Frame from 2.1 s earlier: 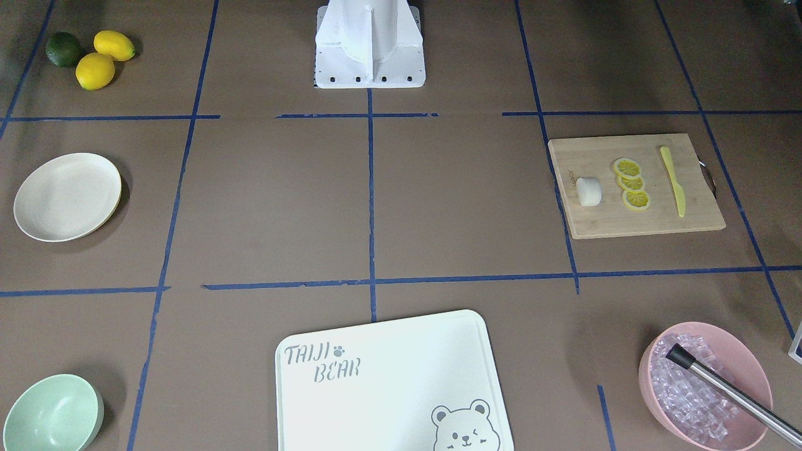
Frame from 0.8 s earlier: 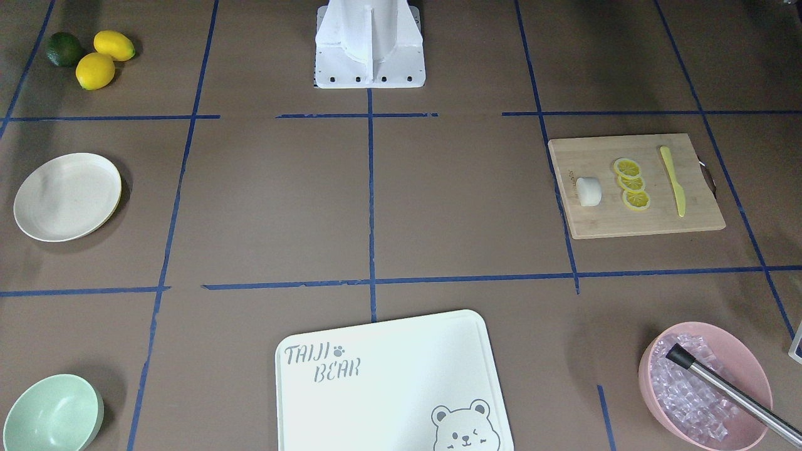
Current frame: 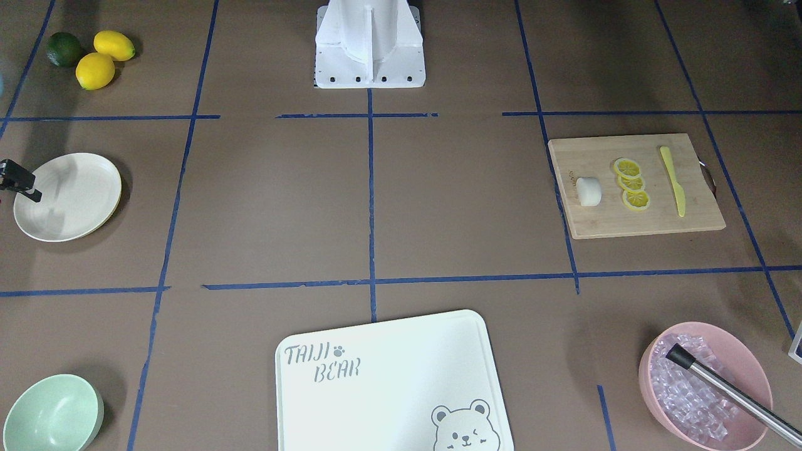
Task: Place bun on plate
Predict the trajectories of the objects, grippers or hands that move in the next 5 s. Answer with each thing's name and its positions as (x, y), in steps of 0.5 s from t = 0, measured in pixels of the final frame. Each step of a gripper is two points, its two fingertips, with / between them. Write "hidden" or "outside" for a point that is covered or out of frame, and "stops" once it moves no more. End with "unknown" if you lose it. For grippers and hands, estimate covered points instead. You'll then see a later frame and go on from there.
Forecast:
white round plate: (68, 197) (70, 197) (95, 202) (168, 220) (247, 221) (327, 212) (378, 207) stops
robot's right gripper: (40, 197)/(3, 204) (34, 197)/(16, 200) (35, 205)/(32, 205) (100, 225)/(98, 225) (236, 222)/(234, 222) (316, 208)/(314, 208) (334, 199)/(332, 199) (334, 206)/(302, 205) (237, 238)/(193, 235) (54, 247)/outside outside

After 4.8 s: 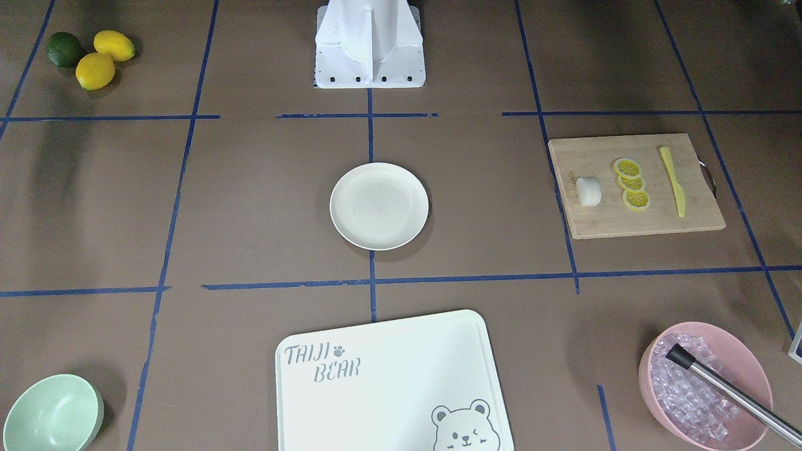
small white bun: (589, 192) (589, 192) (589, 192) (589, 192) (589, 192) (589, 192) (590, 193) (549, 192) (472, 189) (396, 187) (378, 187)
robot's left gripper: outside outside outside/(778, 168) (705, 189)/(662, 176) (636, 191)/(595, 188) (611, 188)/(572, 184) (599, 192)/(577, 190) (573, 194)/(568, 193) (465, 191)/(459, 192) (380, 186)/(372, 187) (382, 186)/(365, 189)

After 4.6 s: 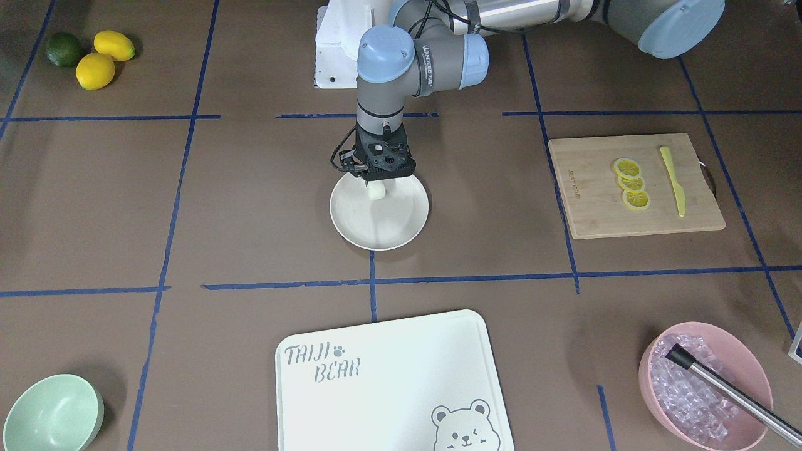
robot's left gripper: (376, 185)/(368, 186) (388, 185)/(360, 189) (399, 182)/(357, 186) (476, 172)/(432, 169) (634, 162)/(585, 150) (796, 169)/(743, 156) outside/(796, 150) outside outside outside outside

